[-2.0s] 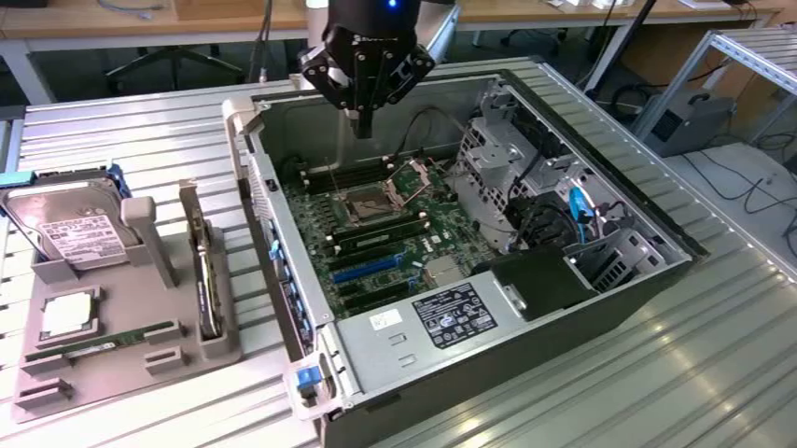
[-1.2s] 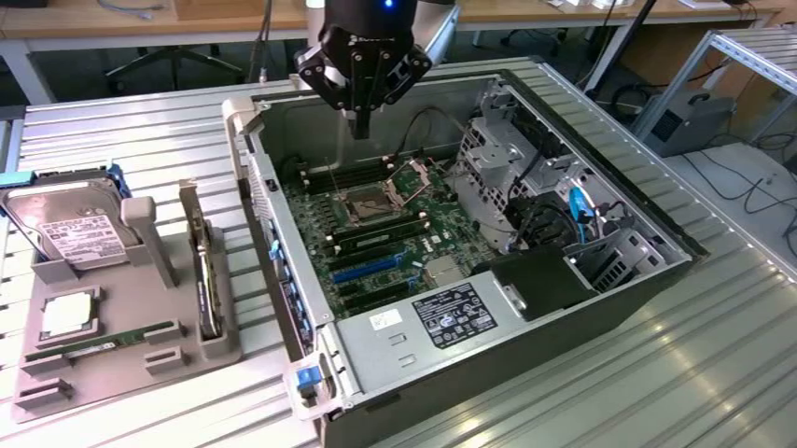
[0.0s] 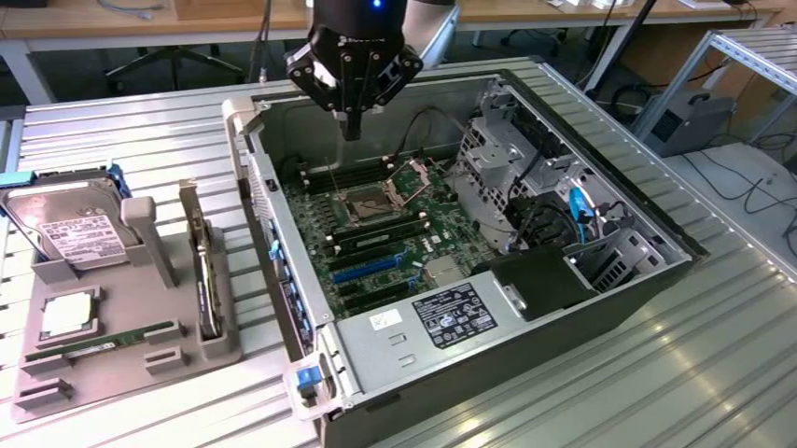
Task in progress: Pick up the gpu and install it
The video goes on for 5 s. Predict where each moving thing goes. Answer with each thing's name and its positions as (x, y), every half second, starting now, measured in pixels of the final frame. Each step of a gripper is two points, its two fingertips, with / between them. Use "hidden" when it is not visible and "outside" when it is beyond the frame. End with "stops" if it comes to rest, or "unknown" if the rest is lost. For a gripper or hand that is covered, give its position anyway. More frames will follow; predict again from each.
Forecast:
gripper: (351, 135)/(351, 135) (347, 136)/(347, 136) (344, 136)/(344, 136) (341, 137)/(341, 137) (339, 137)/(338, 137) (336, 137)/(335, 138) (333, 138)/(332, 138) (330, 138)/(329, 139) (327, 139)/(326, 139) stops

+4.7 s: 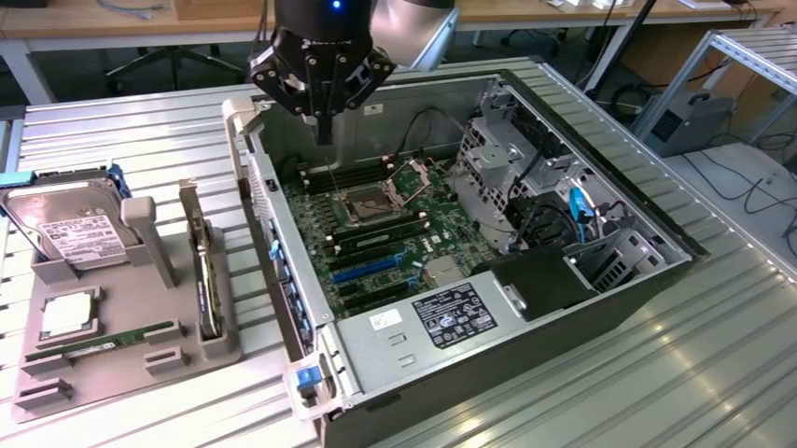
gripper: (323, 140)/(322, 140) (320, 140)/(320, 140) (318, 140)/(318, 140) (317, 141)/(316, 141) (314, 141)/(314, 141) (312, 141)/(311, 142) (310, 142)/(309, 142) (308, 142)/(307, 142) (305, 143)/(305, 143) stops

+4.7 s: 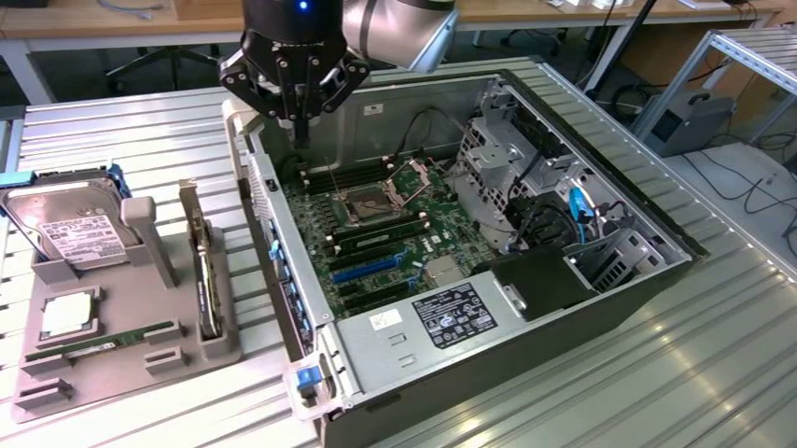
gripper: (301, 143)/(301, 143) (298, 144)/(298, 144) (295, 144)/(295, 144) (293, 145)/(292, 145) (290, 145)/(290, 145) (288, 145)/(287, 146) (285, 146)/(285, 146) (283, 146)/(282, 146) (280, 147)/(279, 147) stops

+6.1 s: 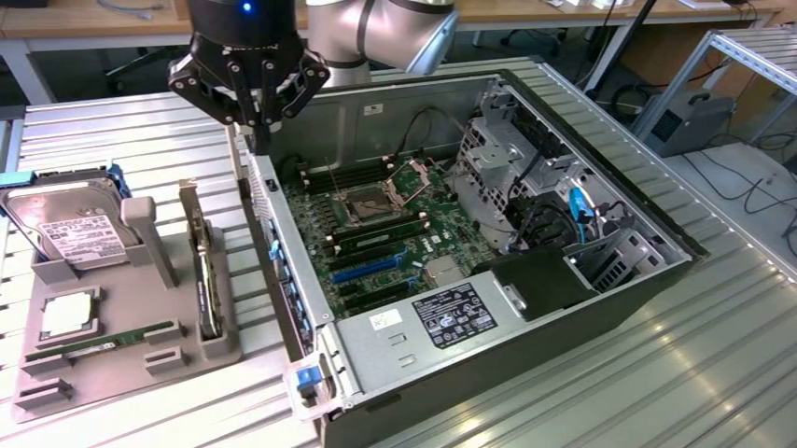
gripper: (264, 149)/(264, 149) (261, 150)/(260, 150) (257, 150)/(257, 151) (254, 151)/(254, 151) (249, 152)/(249, 152) (244, 153)/(244, 153) (240, 154)/(239, 154) (234, 154)/(234, 154) (230, 155)/(229, 155) (225, 156)/(224, 156) (220, 157)/(219, 157)

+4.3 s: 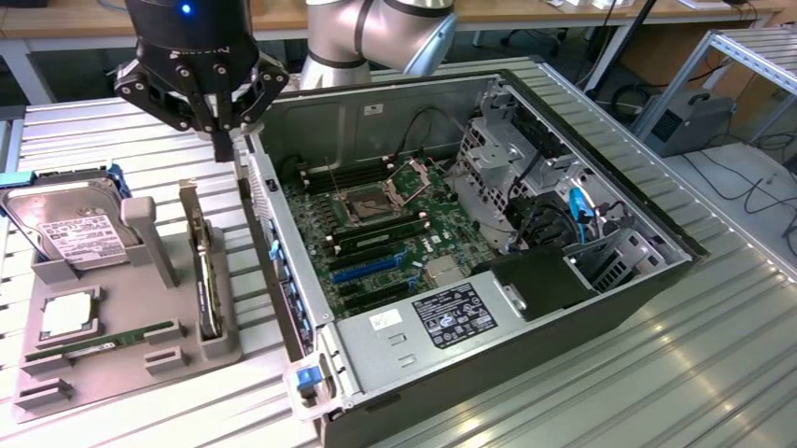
gripper: (227, 156)/(226, 156) (222, 156)/(221, 157) (217, 157)/(216, 157) (210, 158)/(210, 159) (203, 160)/(203, 160) (194, 161)/(194, 161) (187, 162)/(187, 163) (180, 164)/(180, 164) (179, 166)/(178, 166) (180, 171)/(179, 171) (181, 176)/(180, 176)

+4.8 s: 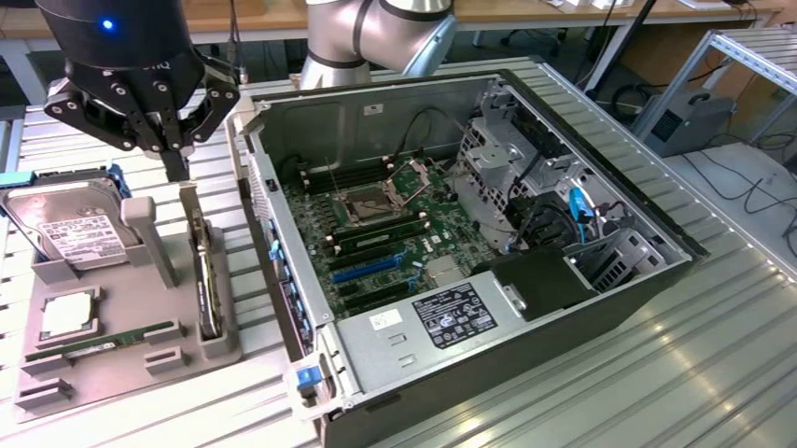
gripper: (180, 174)/(180, 174) (181, 179)/(180, 179) (182, 183)/(181, 183) (183, 187)/(182, 187) (184, 192)/(183, 192) (184, 195)/(184, 195) (185, 199)/(184, 199) (186, 203)/(185, 203) stops

